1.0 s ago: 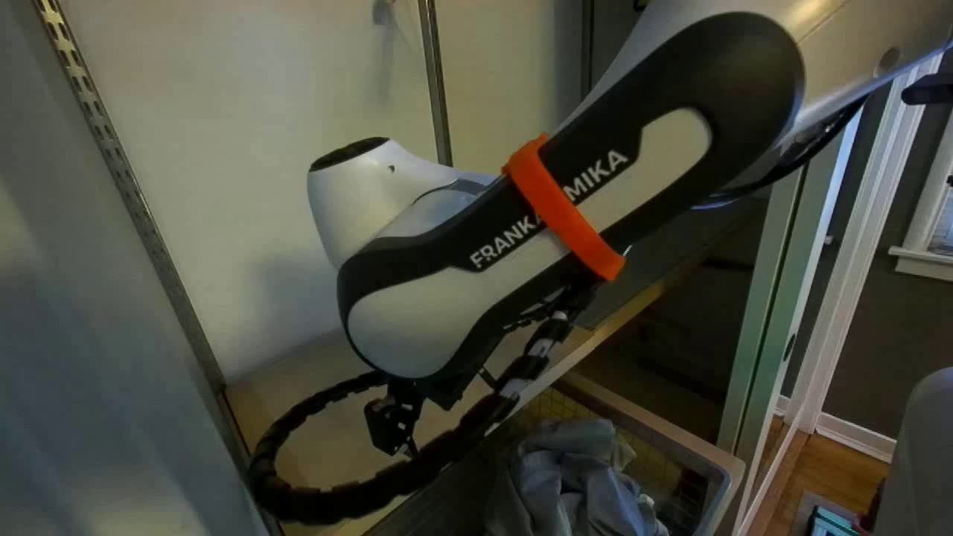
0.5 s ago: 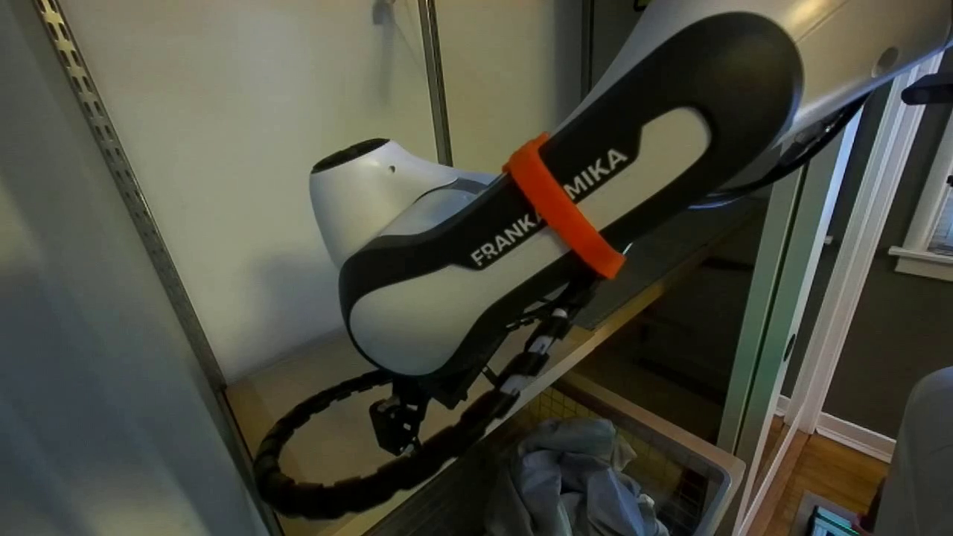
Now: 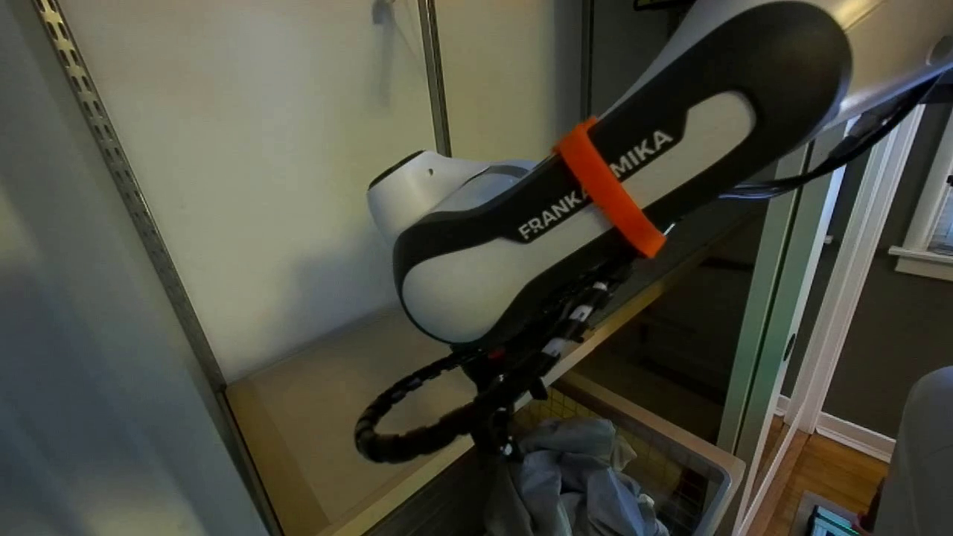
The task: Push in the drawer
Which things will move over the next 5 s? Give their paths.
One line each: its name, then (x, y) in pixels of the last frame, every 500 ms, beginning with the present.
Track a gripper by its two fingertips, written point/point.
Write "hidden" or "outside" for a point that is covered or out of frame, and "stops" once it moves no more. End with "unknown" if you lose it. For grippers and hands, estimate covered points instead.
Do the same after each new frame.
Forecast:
gripper: (539, 398)/(516, 455) (628, 436)/(626, 498) (658, 442)/(655, 502) (700, 421)/(694, 474) (705, 399)/(699, 449) (703, 399)/(696, 448) (728, 403)/(714, 446) (752, 425)/(743, 465) (754, 448)/(746, 488) (758, 475)/(752, 516) (741, 472)/(733, 514)

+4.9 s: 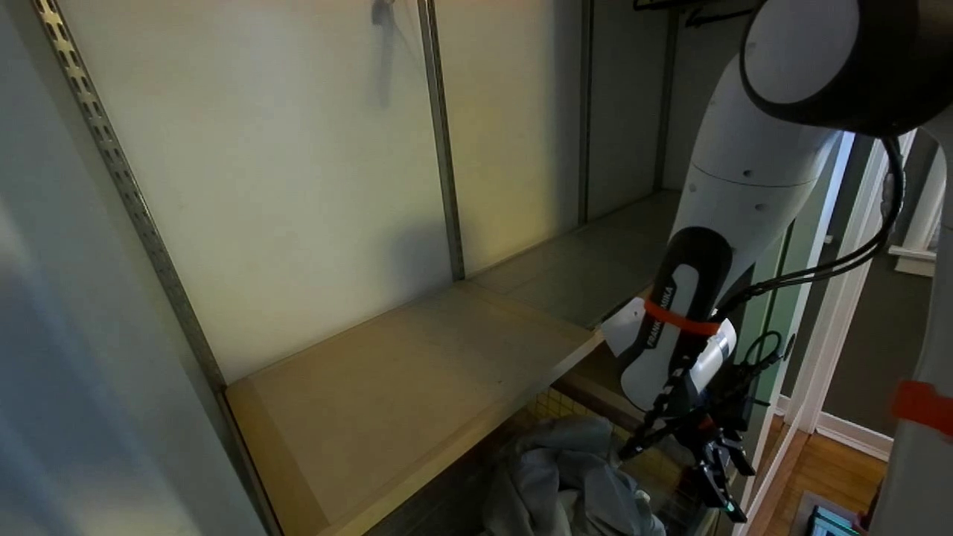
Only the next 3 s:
wire basket drawer: (575, 481) (536, 473) (491, 460) (466, 452) stops
grey cloth: (567, 485) (535, 470) (489, 449) (466, 437) stops
gripper: (748, 475)/(741, 517) (704, 456)/(693, 495) (653, 441)/(640, 478) (619, 439)/(605, 476) (613, 432)/(598, 468) (592, 423)/(567, 453) (597, 399)/(564, 422)

